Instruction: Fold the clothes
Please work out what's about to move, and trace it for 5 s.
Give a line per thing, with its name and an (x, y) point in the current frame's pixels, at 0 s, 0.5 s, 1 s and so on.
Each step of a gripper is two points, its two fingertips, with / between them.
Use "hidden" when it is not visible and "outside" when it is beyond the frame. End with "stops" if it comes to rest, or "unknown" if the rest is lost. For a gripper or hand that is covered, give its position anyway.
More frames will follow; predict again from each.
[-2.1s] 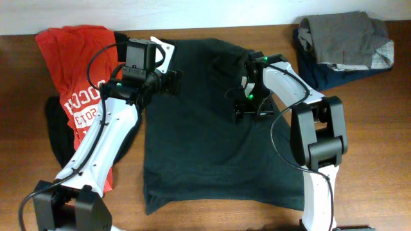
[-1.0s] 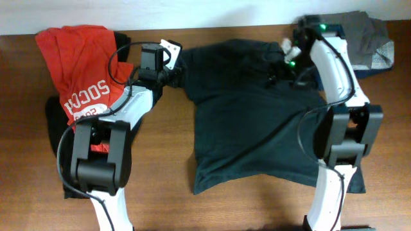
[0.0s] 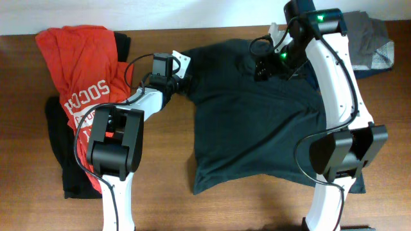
dark green Nike T-shirt: (268, 118) (245, 116) (231, 115) (230, 115) (228, 114) (227, 114) (225, 114) (222, 113) (220, 113) (219, 112) (215, 111)
robot's left gripper: (188, 76)/(188, 76) (157, 42)/(157, 42) (150, 32)/(151, 32) (140, 31)/(140, 31) (139, 32)/(139, 32) (136, 32)/(137, 32) (134, 32)/(135, 32) (129, 33)/(130, 33) (125, 33)/(126, 33) (125, 33)/(125, 33) (117, 36)/(117, 36)
robot's right gripper: (256, 80)/(279, 78) (243, 97)/(265, 94) (188, 151)/(208, 139) (178, 201)/(200, 180) (172, 207)/(192, 184) (185, 203)/(205, 179) (175, 177)/(186, 148) (165, 183)/(178, 156) (169, 178)/(174, 168) (167, 176)/(173, 167) (159, 186)/(167, 168)

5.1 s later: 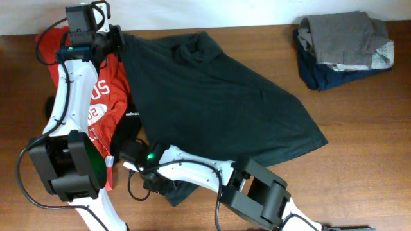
dark green Nike T-shirt: (214, 110) (217, 107) (221, 66) (223, 62) (224, 69) (202, 27) (209, 36) (220, 66) (222, 67) (220, 67) (218, 69)
robot's left gripper: (115, 36)/(115, 36) (115, 38)/(115, 38) (100, 17)/(101, 17) outside outside outside outside (114, 49)/(114, 49) (89, 9)/(90, 9) (34, 4)/(36, 4) outside
robot's right gripper: (159, 186)/(167, 167) (183, 157)/(183, 157) (279, 37)/(279, 37) (359, 29)/(360, 29) outside outside (323, 19)/(323, 19) (320, 41)/(320, 41) (334, 43)/(334, 43) (397, 41)/(397, 41) outside

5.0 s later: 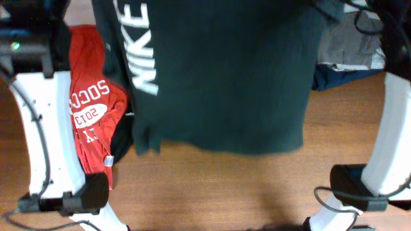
dark green Nike T-shirt: (218, 69) (215, 22) (218, 39) (221, 75) (222, 99) (229, 121) stops
robot's left gripper: outside outside (107, 15)/(108, 15) (113, 69)/(113, 69) (113, 120)/(113, 120) (129, 129)/(129, 129) (151, 117)/(151, 117) (148, 112)/(149, 112) (139, 117)/(145, 116) (130, 58)/(155, 60) (125, 61)/(146, 61)
robot's right gripper: outside outside (325, 29)/(326, 29) (329, 54)/(329, 54) (329, 132)/(329, 132) (311, 161)/(312, 161) (303, 145)/(303, 145) (309, 131)/(309, 131) (307, 139)/(315, 142) (317, 101)/(334, 105) (316, 103)/(333, 106)

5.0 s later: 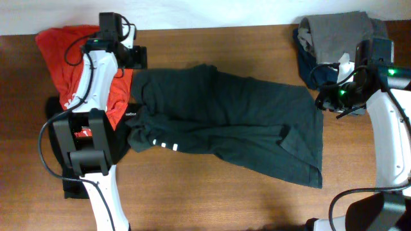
dark green Nike T-shirt: (231, 121) (231, 121) (231, 121) (231, 121) (230, 118) (226, 112) (223, 111) (221, 113) (218, 115) (213, 123) (211, 124)
robot's left gripper: (125, 61)/(146, 61) (128, 65)/(148, 65) (132, 71)/(149, 71) (146, 72)/(158, 73) (152, 72)/(152, 72) (142, 49)/(142, 49) (135, 55)/(135, 55) (131, 46)/(131, 46) (129, 67)/(129, 67) (117, 85)/(117, 85) (106, 84)/(127, 87)
robot's right gripper: (316, 103)/(333, 106) (316, 103)/(333, 106) (316, 103)/(333, 106) (316, 103)/(333, 106) (316, 101)/(333, 104) (305, 96)/(320, 99) (299, 92)/(311, 95) (308, 86)/(308, 86) (315, 103)/(315, 103) (307, 129)/(307, 129) (301, 133)/(306, 135)

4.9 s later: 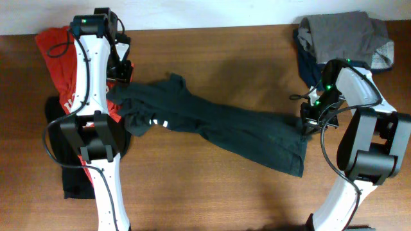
dark green Nike T-shirt: (211, 124) (211, 124) (212, 124) (225, 119) (238, 114) stops
robot's left gripper: (107, 84)/(126, 87) (92, 76)/(119, 78) (84, 63)/(115, 64) (91, 63)/(121, 63) (112, 45)/(139, 49) (177, 59)/(195, 73) (188, 66)/(203, 78) (194, 75)/(197, 78) (187, 53)/(187, 53) (189, 67)/(189, 67) (192, 89)/(192, 89)
robot's right gripper: (302, 134)/(305, 135) (292, 132)/(311, 137) (297, 144)/(303, 147) (318, 120)/(319, 120) (324, 102)/(344, 108) (317, 99)/(337, 104) stops

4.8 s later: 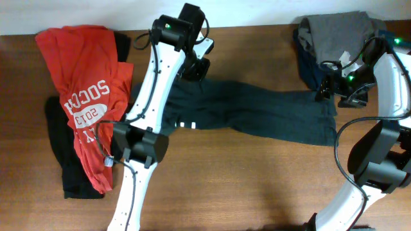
robot's left gripper: (196, 77)/(196, 77) (187, 117)/(191, 118) (178, 76)/(197, 85) (187, 76)/(201, 89) (189, 82)/(202, 94) (188, 85)/(188, 85) (185, 31)/(185, 31) (175, 60)/(175, 60) (178, 71)/(178, 71) (169, 104)/(179, 108) (139, 60)/(170, 65)

